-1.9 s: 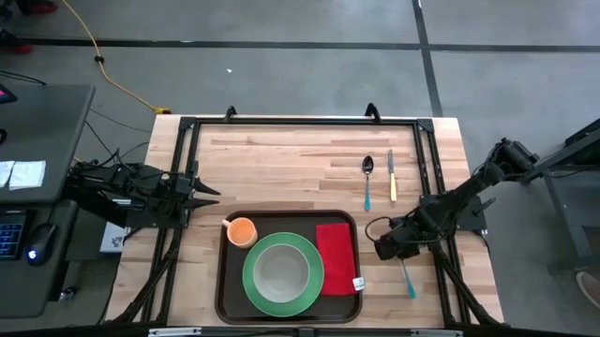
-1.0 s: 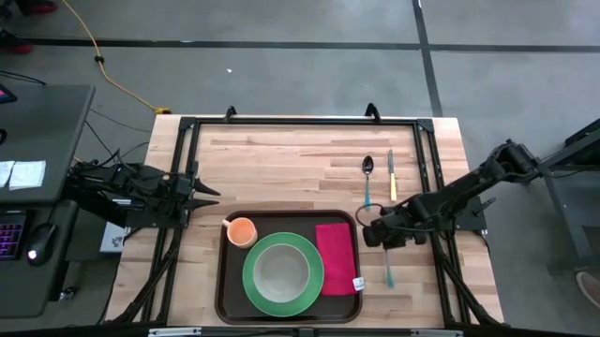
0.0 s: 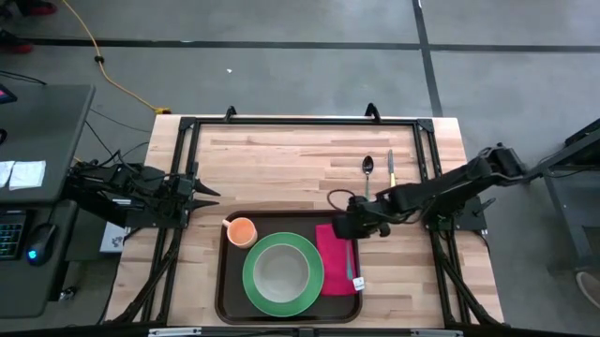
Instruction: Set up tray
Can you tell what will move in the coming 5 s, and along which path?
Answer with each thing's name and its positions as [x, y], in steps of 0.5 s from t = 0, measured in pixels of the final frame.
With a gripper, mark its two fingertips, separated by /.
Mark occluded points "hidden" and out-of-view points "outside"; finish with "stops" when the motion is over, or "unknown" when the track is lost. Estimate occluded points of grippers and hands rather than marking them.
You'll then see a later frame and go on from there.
fork with blue handle: [348, 248] [335, 251] [334, 254] [337, 261] stops
robot's right gripper: [345, 239]/[345, 239] [332, 241]/[332, 241] [331, 244]/[331, 244] [334, 251]/[334, 251] [335, 259]/[335, 259] [333, 256]/[333, 256] stops

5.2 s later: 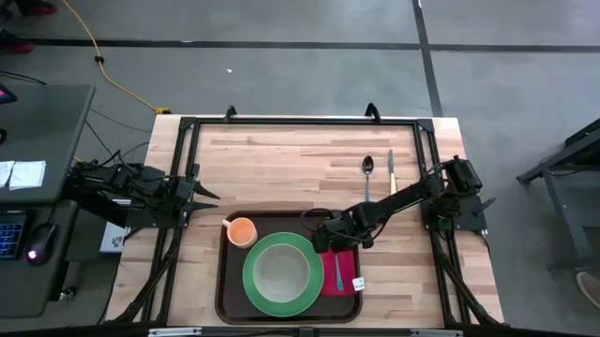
robot's right gripper: [333, 252]/[333, 252] [333, 252]/[333, 252] [333, 252]/[337, 252] [334, 256]/[338, 256] [334, 261]/[338, 261] [346, 245]/[350, 245] [366, 230]/[371, 230] [369, 211]/[374, 210] [371, 196]/[375, 195] [371, 186]/[375, 185] [375, 172]/[379, 171]

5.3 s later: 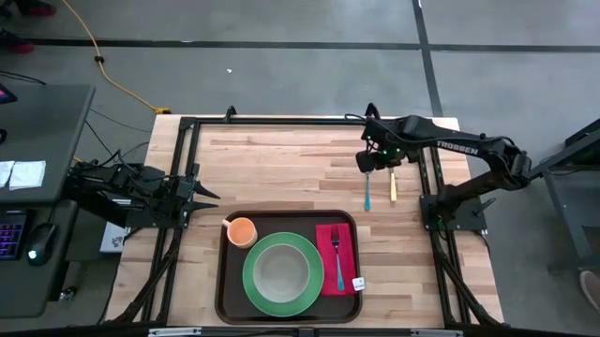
robot's right gripper: [375, 168]/[379, 167] [373, 167]/[377, 167] [369, 171]/[373, 170] [372, 178]/[376, 177] [370, 180]/[374, 179] [365, 176]/[369, 176] [365, 177]/[369, 177] [365, 177]/[369, 177] [363, 177]/[370, 176] [362, 185]/[368, 185] [363, 184]/[369, 183]

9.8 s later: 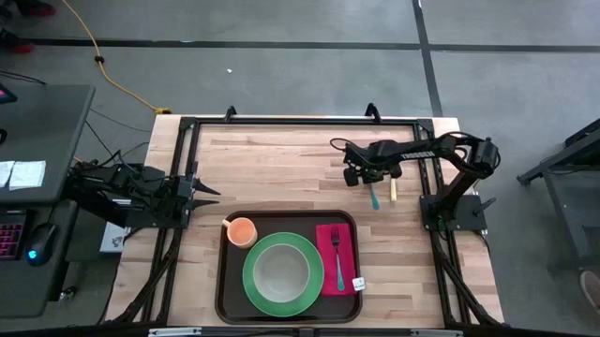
spoon with blue handle: [370, 183] [369, 186] [365, 190] [361, 198] [359, 208] [358, 214] [351, 224] [344, 234] [337, 244] [333, 248] [329, 250]
robot's right gripper: [366, 179]/[366, 179] [363, 182]/[363, 182] [362, 188]/[363, 188] [356, 192]/[356, 192] [355, 204]/[355, 204] [354, 207]/[354, 207] [349, 214]/[349, 214] [342, 227]/[342, 227] [333, 238]/[333, 238] [327, 240]/[327, 240] [322, 241]/[323, 241]

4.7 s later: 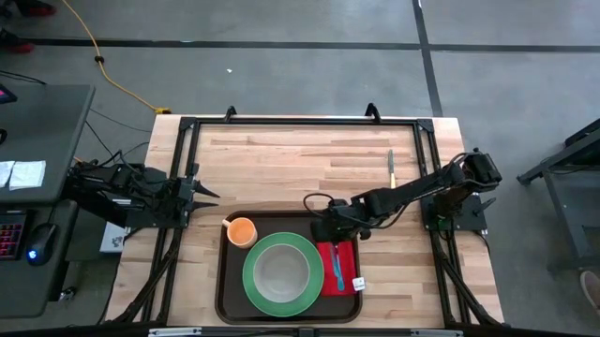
spoon with blue handle: [331, 248] [328, 251] [328, 258] stops
robot's right gripper: [326, 240]/[326, 240] [323, 243]/[323, 243] [324, 251]/[324, 251] [323, 255]/[323, 255] [325, 255]/[325, 255] [327, 252]/[327, 252] [326, 250]/[326, 250] [324, 252]/[324, 252] stops

